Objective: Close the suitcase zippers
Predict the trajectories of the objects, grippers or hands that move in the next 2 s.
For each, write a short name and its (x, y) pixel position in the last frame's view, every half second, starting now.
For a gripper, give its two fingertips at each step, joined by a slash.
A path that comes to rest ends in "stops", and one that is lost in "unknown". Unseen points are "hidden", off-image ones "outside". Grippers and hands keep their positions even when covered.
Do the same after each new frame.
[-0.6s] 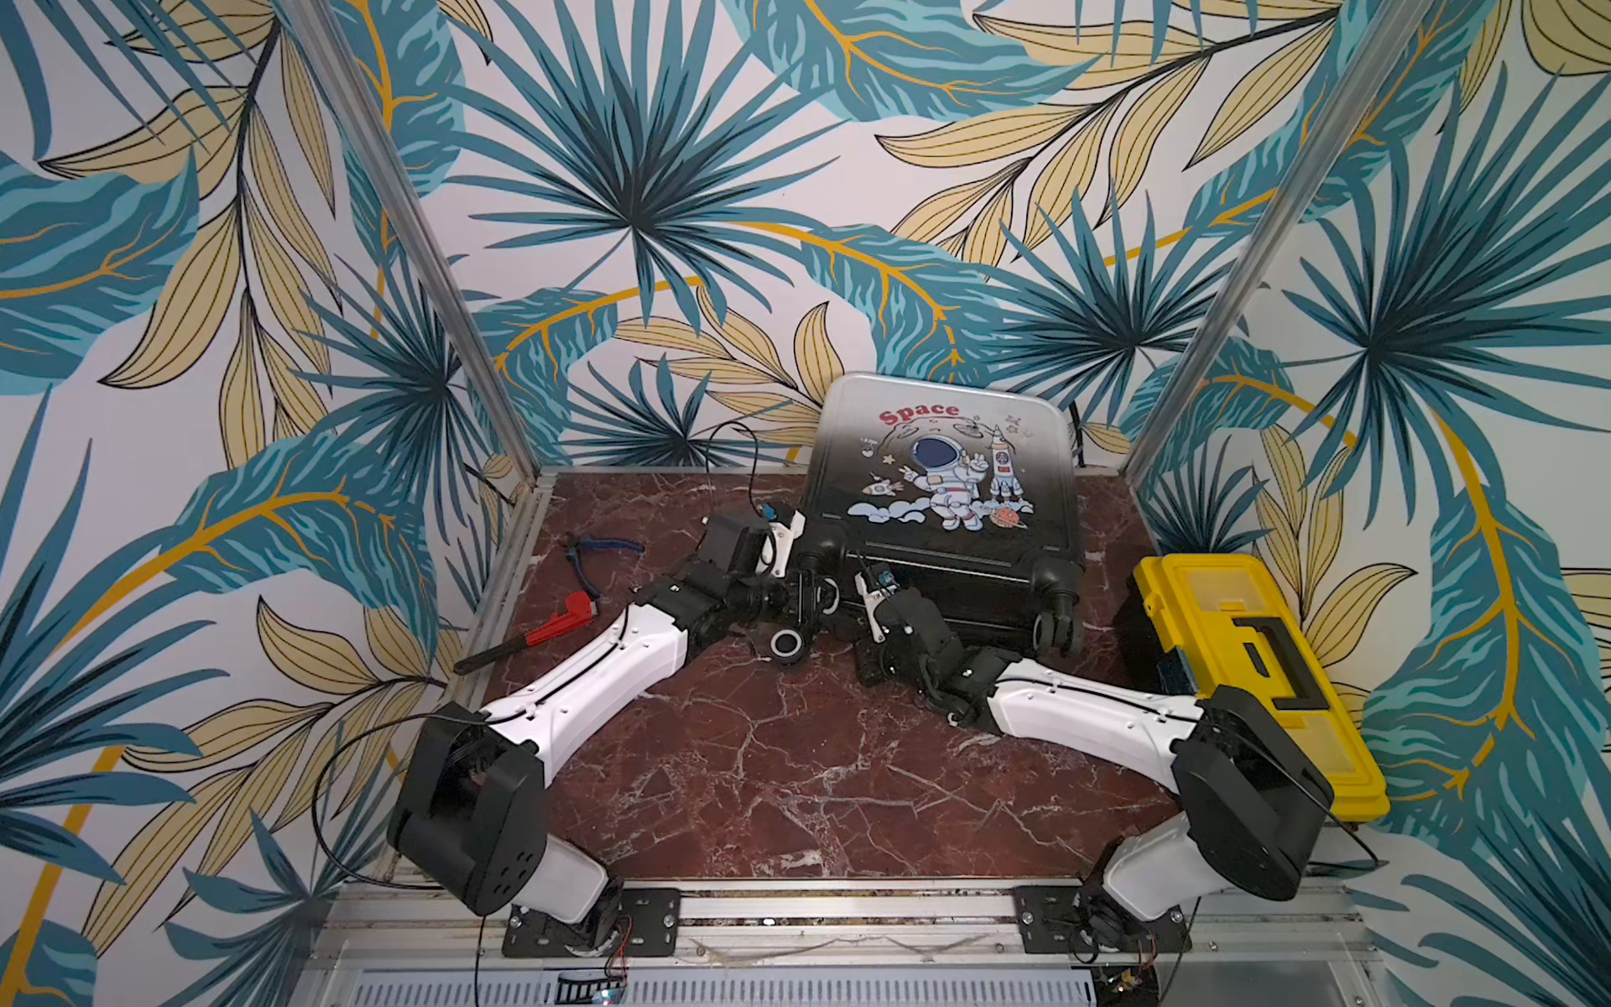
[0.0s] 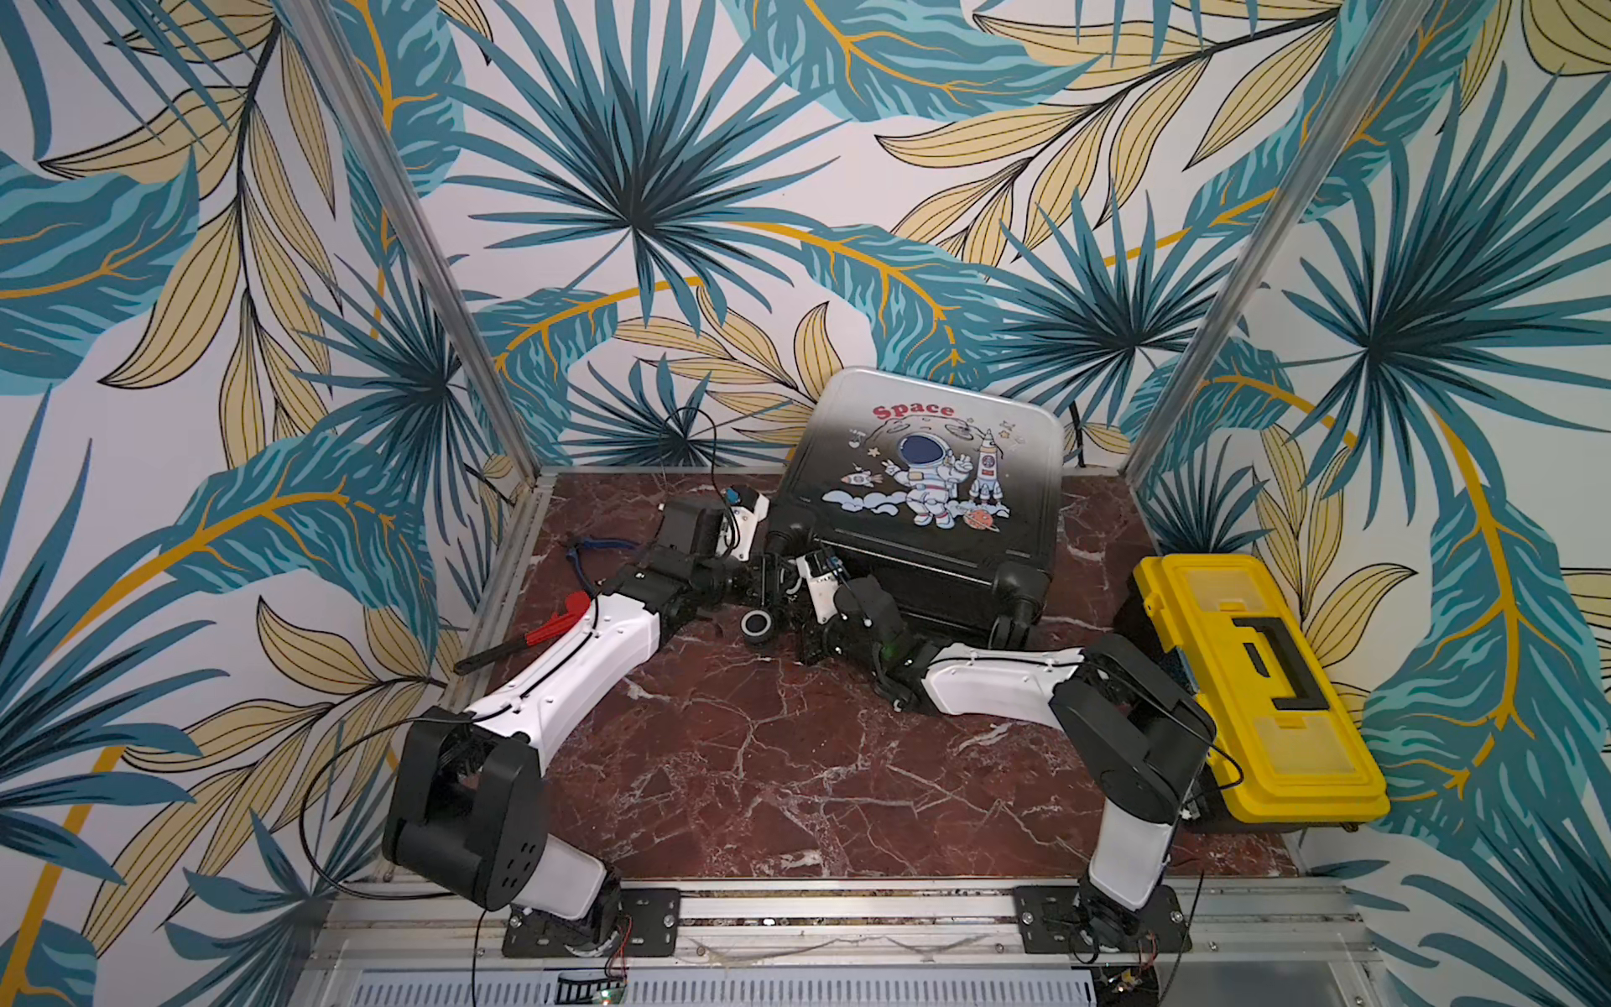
left gripper: (773, 589)/(773, 577) (763, 624)/(765, 609) (695, 569)/(695, 544) (662, 597)/(660, 574) (670, 592)/(667, 569)
right gripper: (790, 619)/(798, 607) (780, 634)/(785, 619) (919, 599)/(924, 574) (1062, 577)/(1067, 554) (1047, 639)/(1055, 617)

